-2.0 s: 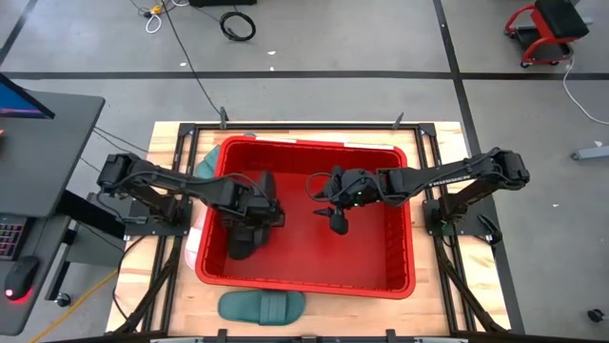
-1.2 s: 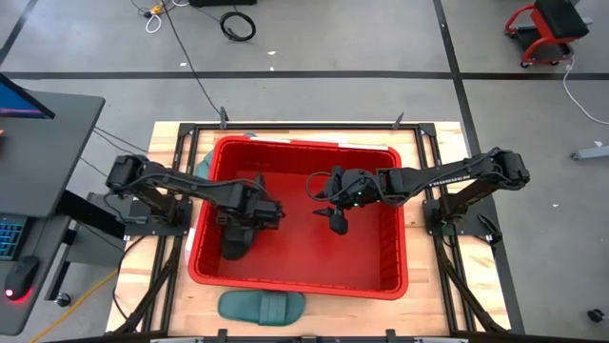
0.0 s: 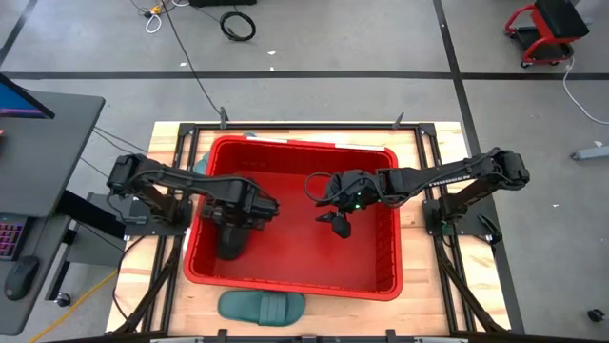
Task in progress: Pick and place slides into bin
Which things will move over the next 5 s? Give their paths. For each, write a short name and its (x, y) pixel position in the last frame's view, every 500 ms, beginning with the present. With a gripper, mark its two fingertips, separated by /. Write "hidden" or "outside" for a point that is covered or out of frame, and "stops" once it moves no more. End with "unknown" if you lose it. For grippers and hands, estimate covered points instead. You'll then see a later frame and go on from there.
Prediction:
robot's left gripper: (224, 222)/(237, 224) (224, 221)/(237, 224) (223, 215)/(233, 218) (241, 215)/(245, 215) (241, 223)/(245, 223) (241, 226)/(248, 224) (225, 225)/(243, 226) (239, 208)/(258, 212) (224, 207)/(242, 212) (225, 208)/(241, 211) (220, 215)/(240, 220)
robot's right gripper: (315, 219)/(315, 206) (315, 219)/(316, 206) (315, 220)/(316, 206) (317, 224)/(317, 211) (319, 232)/(318, 218) stops

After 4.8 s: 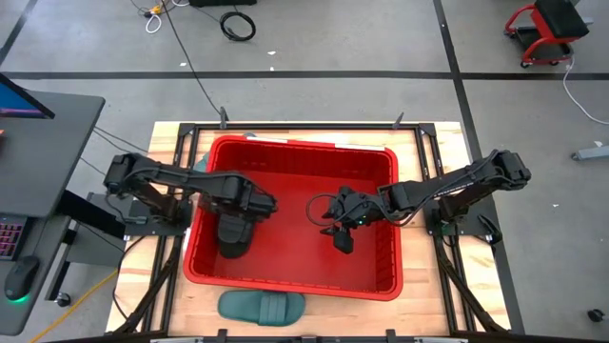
robot's left gripper: (223, 208)/(243, 212) (223, 216)/(243, 221) (272, 212)/(288, 221) (277, 225)/(284, 239) (252, 214)/(252, 225) (278, 204)/(279, 214) (293, 217)/(293, 229) (275, 249)/(274, 265) (209, 333)/outside outside outside
robot's right gripper: (319, 232)/(321, 218) (320, 235)/(322, 220) (320, 235)/(322, 220) (321, 235)/(323, 221) (323, 239)/(324, 225) (327, 240)/(329, 227) (324, 234)/(326, 220) (319, 241)/(322, 227) (299, 325)/(299, 308) outside/(309, 336) (323, 328)/(326, 314)

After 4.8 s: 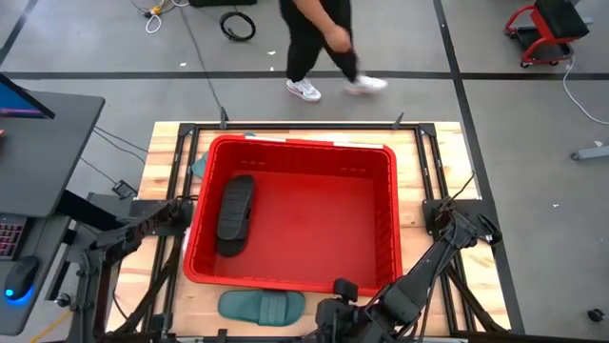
red plastic bin: (294, 216) (296, 214) (298, 212) (300, 210) stops
teal slide sandal: (262, 307) (262, 307) (262, 307) (262, 307) (262, 307) (262, 307) (262, 307) (262, 307) (266, 309) (249, 328) (256, 313)
robot's left gripper: outside (213, 325)/(215, 340) (217, 288)/(220, 300) (250, 287)/(250, 299) outside outside outside (257, 314)/(267, 321) (273, 314)/(279, 317) outside outside
robot's right gripper: (316, 337)/(318, 322) (326, 325)/(330, 311) (332, 318)/(336, 305) (359, 308)/(363, 296) (364, 312)/(369, 300) (360, 313)/(365, 300) (359, 314)/(365, 297) (363, 321)/(369, 299) (365, 322)/(371, 300) (367, 316)/(373, 292) (366, 259)/(373, 237)

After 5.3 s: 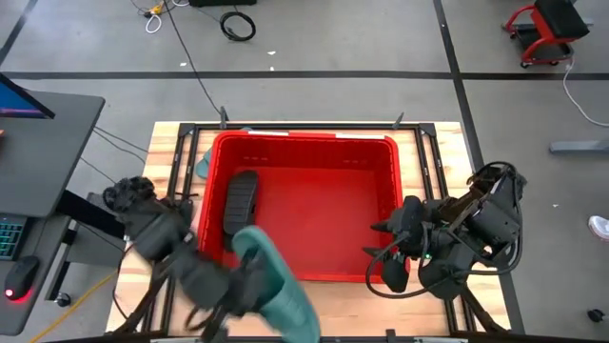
teal slide sandal: (277, 287) (306, 257) (335, 228) (352, 213) (352, 218) (351, 223) (352, 226) (360, 224) (370, 219) stops
robot's left gripper: (269, 313)/(268, 314) (322, 228)/(322, 229) (346, 212)/(345, 213) (351, 225)/(350, 226) (353, 219)/(349, 229) (327, 200)/(328, 213) (326, 215)/(327, 227) (349, 215)/(351, 228) (335, 202)/(338, 212) (312, 163)/(316, 174) (239, 96)/(248, 101)
robot's right gripper: (364, 250)/(371, 229) (370, 243)/(373, 224) (382, 203)/(383, 187) (377, 188)/(380, 174) (353, 181)/(359, 168) (352, 173)/(360, 161) (352, 164)/(360, 151) (352, 158)/(360, 146) (352, 161)/(360, 149) (352, 159)/(360, 147) (352, 155)/(360, 143)

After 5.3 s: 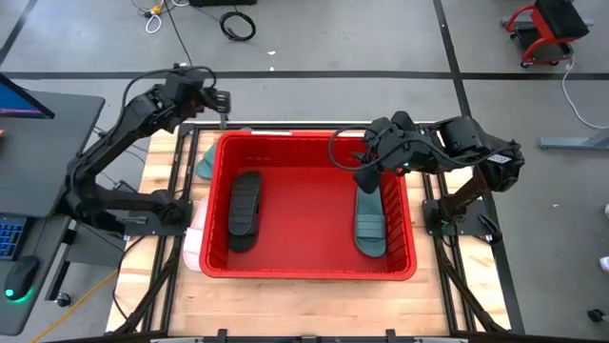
robot's left gripper: (208, 88)/(216, 90) (196, 95)/(204, 93) (203, 99)/(209, 99) (207, 114)/(211, 114) (222, 92)/(226, 91) (218, 120)/(221, 119) (213, 143)/(215, 142) (216, 145)/(217, 144) (216, 133)/(217, 133) (216, 131)/(220, 131) (217, 142)/(227, 139)
robot's right gripper: (351, 154)/(360, 142) (347, 154)/(359, 141) (346, 164)/(356, 149) (349, 144)/(360, 124) (356, 115)/(370, 99) (355, 102)/(371, 90) (355, 100)/(372, 88) (354, 101)/(370, 90) (355, 92)/(371, 81) (352, 94)/(367, 82) (346, 106)/(358, 92)

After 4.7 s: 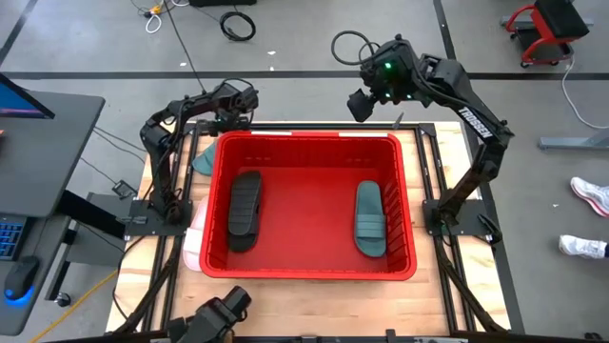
teal slide sandal: (220, 152) (220, 154) (220, 156) (219, 159) (215, 168) (214, 171) (214, 171) (214, 171) (211, 172) (210, 169) (211, 144)
robot's left gripper: (216, 136)/(225, 135) (213, 143)/(223, 141) (209, 147)/(218, 145) (209, 151)/(219, 149) (202, 164)/(210, 163) (204, 156)/(210, 155) (205, 157)/(207, 156) (204, 159)/(210, 157) (200, 171)/(205, 170) (202, 168)/(202, 168) (193, 144)/(193, 144)
robot's right gripper: (349, 97)/(363, 84) (345, 108)/(357, 94) (345, 119)/(355, 104) (338, 146)/(347, 129) (340, 151)/(348, 133) (342, 132)/(352, 116) (351, 134)/(360, 119) (354, 139)/(362, 122) (353, 147)/(360, 130) (354, 147)/(361, 129) (375, 131)/(383, 114)

